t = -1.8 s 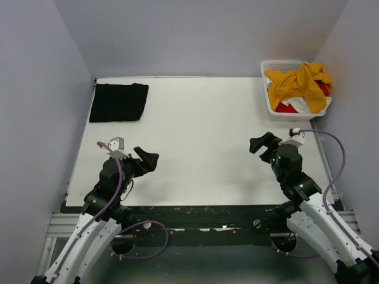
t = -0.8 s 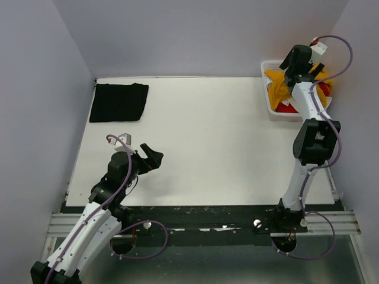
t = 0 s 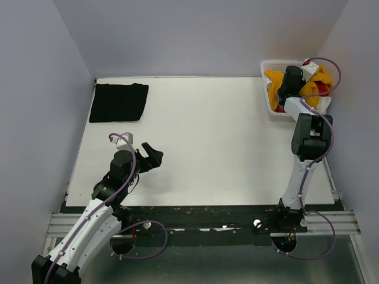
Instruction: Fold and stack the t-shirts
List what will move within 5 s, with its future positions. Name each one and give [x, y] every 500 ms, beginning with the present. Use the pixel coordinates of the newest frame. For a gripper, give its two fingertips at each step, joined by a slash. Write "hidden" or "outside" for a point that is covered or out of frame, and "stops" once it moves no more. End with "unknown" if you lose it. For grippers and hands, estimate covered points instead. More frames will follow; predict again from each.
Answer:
yellow t-shirt: [298, 86] [297, 74] [245, 111] [204, 148] [209, 155] [209, 155] [207, 156] [205, 157] [204, 157] [194, 139] [205, 97]
robot's left gripper: [144, 157]/[162, 152] [144, 156]/[162, 151] [143, 159]/[159, 154] [133, 175]/[148, 163] [141, 171]/[157, 160] [157, 150]/[173, 140] [173, 144]/[173, 144] [166, 138]/[167, 137] [165, 140]/[165, 140] [157, 116]/[158, 116] [130, 92]/[131, 92]
robot's right gripper: [295, 82]/[297, 83] [295, 53]/[295, 53] [222, 45]/[222, 44] [227, 107]/[246, 109] [189, 164]/[208, 156] [209, 159]/[230, 158] [230, 140]/[250, 145] [242, 112]/[259, 122] [240, 115]/[247, 119] [255, 86]/[256, 87] [295, 49]/[295, 49]

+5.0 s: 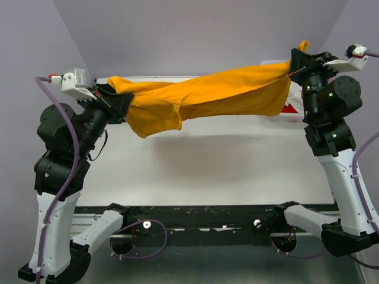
yellow t-shirt: [205, 97] [196, 123] [190, 141] [192, 144] [192, 144] [192, 144] [193, 143] [193, 143] [193, 143] [193, 141] [196, 127]
robot's left gripper: [130, 92]/[131, 92] [125, 94]/[125, 94] [133, 106]/[149, 96] [135, 122]/[153, 112] [137, 189]/[155, 177] [139, 196]/[153, 183] [149, 184]/[150, 184] [151, 176]/[151, 175] [150, 173]/[151, 173] [148, 172]/[149, 172] [127, 129]/[127, 129]
robot's right gripper: [295, 49]/[296, 49] [281, 58]/[282, 59] [234, 94]/[248, 99] [240, 95]/[258, 103] [247, 123]/[263, 134] [247, 125]/[263, 135] [249, 126]/[266, 136] [256, 154]/[272, 167] [260, 167]/[270, 176] [261, 166]/[262, 166] [277, 105]/[278, 105]

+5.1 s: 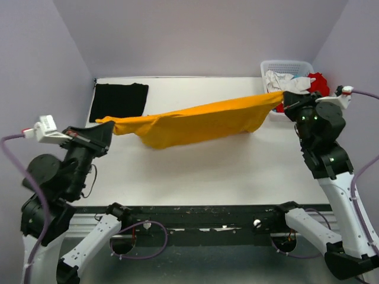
yellow t-shirt: [198, 122] [199, 143] [208, 170] [202, 173] stops
robot's left gripper: [111, 121]/[112, 121] [67, 133]/[67, 134] [106, 90]/[106, 90] [151, 105]/[166, 101] [157, 117]/[174, 110] [167, 129]/[181, 118] [174, 117]/[186, 105] [169, 109]/[183, 98] [155, 146]/[169, 134] stops
robot's right gripper: [288, 93]/[288, 93] [351, 86]/[351, 86] [337, 91]/[337, 92] [268, 121]/[277, 127] [252, 119]/[269, 130] [235, 131]/[250, 138] [235, 131]/[251, 139] [199, 127]/[211, 115] [176, 125]/[177, 110] [174, 126]/[174, 123] [175, 125]/[175, 124]

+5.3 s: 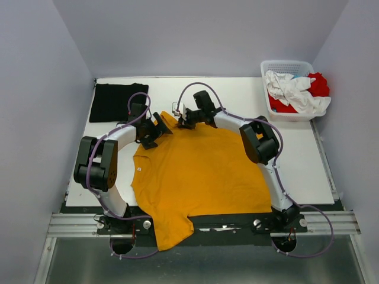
yellow t-shirt: [203, 173] [203, 173] [203, 168] [204, 166] [204, 166] [206, 161] [207, 152] [207, 146] stops
robot's left gripper: [157, 144]/[171, 133] [158, 144]/[171, 132] [158, 144]/[172, 132] [158, 141]/[172, 129] [164, 135]/[180, 126] [169, 140]/[185, 132] [167, 118]/[183, 110] [169, 119]/[189, 116] [172, 186]/[193, 194] [168, 213]/[180, 222] [180, 212]/[180, 212]
robot's right gripper: [176, 128]/[177, 124] [176, 125]/[176, 125] [180, 109]/[180, 109] [186, 108]/[198, 97] [208, 110]/[226, 109] [216, 131]/[234, 134] [216, 117]/[233, 119] [236, 105]/[255, 111] [248, 126]/[267, 134] [251, 131]/[270, 140] [262, 140]/[279, 153]

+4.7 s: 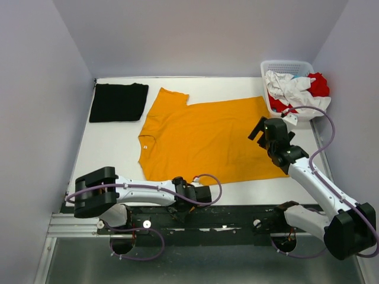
yellow t-shirt: [207, 146] [207, 145] [208, 143] [208, 142] [207, 140] [206, 134] [205, 130] [205, 130] [205, 130] [206, 130] [212, 145]
robot's left gripper: [175, 217]/[176, 219] [184, 205]/[185, 205] [188, 195]/[188, 195] [187, 186]/[188, 186] [184, 178]/[184, 178] [178, 147]/[178, 147] [171, 132]/[171, 132] [170, 124]/[173, 124] [161, 124]/[179, 122] [164, 157]/[180, 150] [167, 172]/[184, 165]
robot's right gripper: [254, 132]/[272, 142] [270, 153]/[286, 167] [274, 163]/[283, 176] [272, 165]/[276, 173] [274, 167]/[274, 167] [269, 144]/[269, 144] [265, 134]/[265, 134] [263, 127]/[267, 130] [251, 118]/[267, 129] [223, 139]/[240, 145] [234, 158]/[251, 167]

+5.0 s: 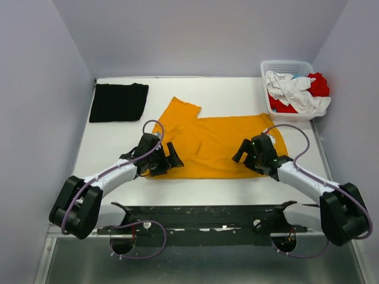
yellow t-shirt: [212, 145] [221, 159] [220, 165] stops
robot's left gripper: [167, 172]/[183, 165] [178, 189]/[195, 184] [175, 197]/[192, 191] [171, 153]/[189, 147] [170, 104]/[186, 96] [173, 115]/[186, 106] [180, 124]/[194, 116] [175, 107]/[189, 99] [175, 108]/[184, 96] [182, 116]/[191, 103] [177, 122]/[189, 110]
robot's right gripper: [234, 158]/[251, 166] [248, 168]/[262, 182] [253, 169]/[266, 185] [255, 143]/[270, 157] [250, 138]/[267, 148] [250, 137]/[268, 147] stops

